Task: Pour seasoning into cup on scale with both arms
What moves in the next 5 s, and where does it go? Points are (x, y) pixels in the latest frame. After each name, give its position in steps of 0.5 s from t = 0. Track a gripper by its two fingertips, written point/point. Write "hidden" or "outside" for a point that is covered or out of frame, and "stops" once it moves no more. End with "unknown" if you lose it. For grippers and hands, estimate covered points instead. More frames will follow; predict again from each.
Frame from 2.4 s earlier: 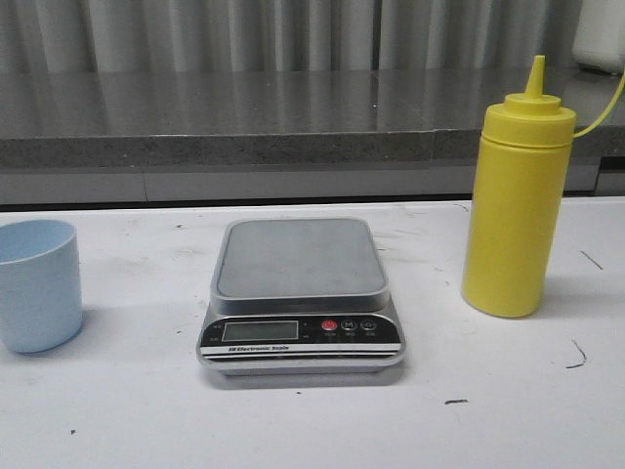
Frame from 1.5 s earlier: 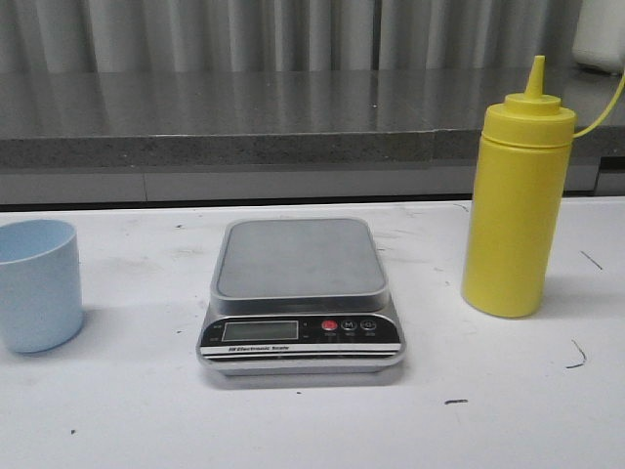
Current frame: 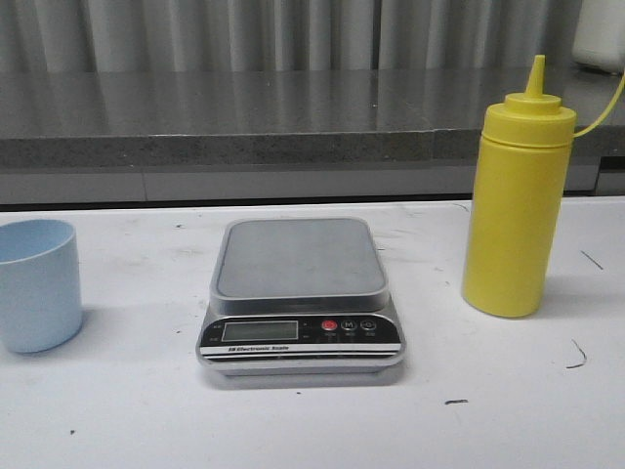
light blue plastic cup: (35, 285) (35, 285) (35, 285) (35, 285) (35, 285) (35, 285) (33, 284) (66, 198) (225, 185) (279, 200) (288, 206)
robot's left gripper: outside outside outside outside outside/(62, 194) (27, 278)/(95, 306) (60, 295)/(65, 298) (90, 202)/(92, 202) (273, 178)/(275, 179) (323, 212)/(325, 213) (301, 207)/(352, 224)

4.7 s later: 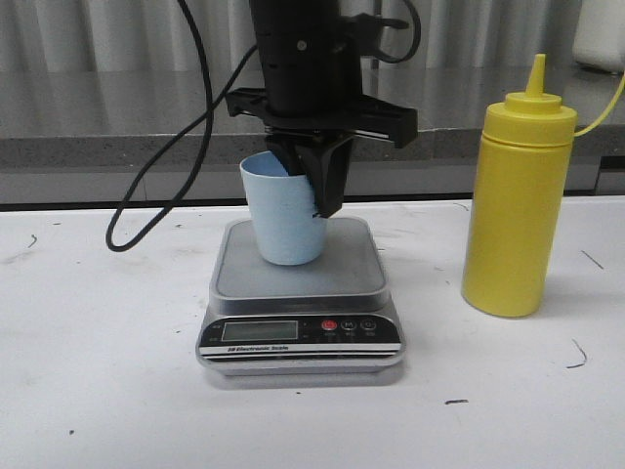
robot's left gripper: (321, 214)/(327, 216) (307, 184)/(364, 200) (311, 45)/(321, 46) outside outside outside stops
robot's right gripper: outside outside outside outside outside outside outside outside (565, 94)/outside (525, 221)/(598, 211) (479, 259)/(545, 257)

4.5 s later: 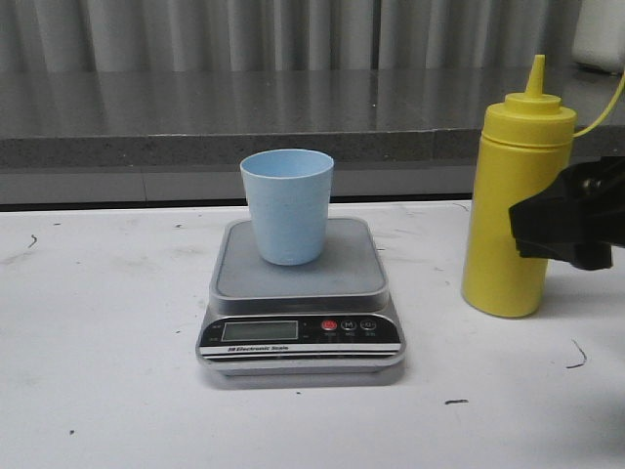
yellow squeeze bottle: (517, 202) (517, 202) (517, 202) (517, 202) (514, 200) (515, 200) (517, 168) (495, 100) (455, 86) (446, 102) (450, 108)
robot's right gripper: (523, 220)/(596, 210) (478, 262)/(544, 260) (476, 274)/(541, 275) (455, 231)/(518, 234) (450, 237)/(511, 241) (452, 238)/(508, 242) (460, 206)/(517, 204) (444, 156)/(494, 128) (429, 131)/(462, 92) (448, 155)/(455, 106) (462, 157)/(461, 108)

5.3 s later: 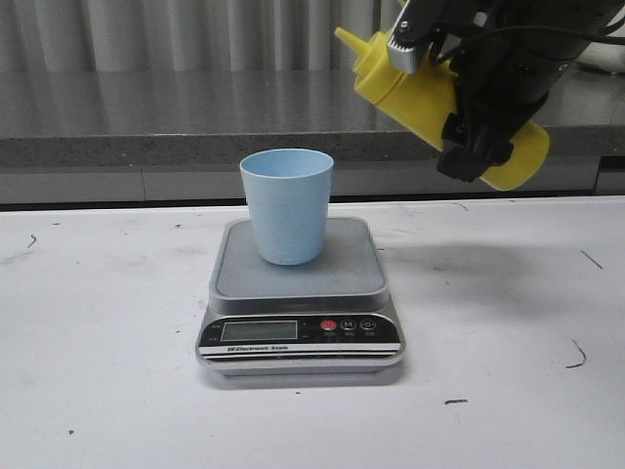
yellow squeeze bottle: (449, 107) (450, 66) (484, 99) (498, 159) (507, 185) (514, 190) (520, 194) stops
robot's right gripper: (449, 160)/(466, 117) (410, 118)/(459, 105) (420, 151)/(473, 148) (431, 204)/(482, 198) (450, 219)/(503, 218) (460, 229)/(515, 227) (471, 246)/(533, 244) (514, 236)/(583, 232) outside outside outside

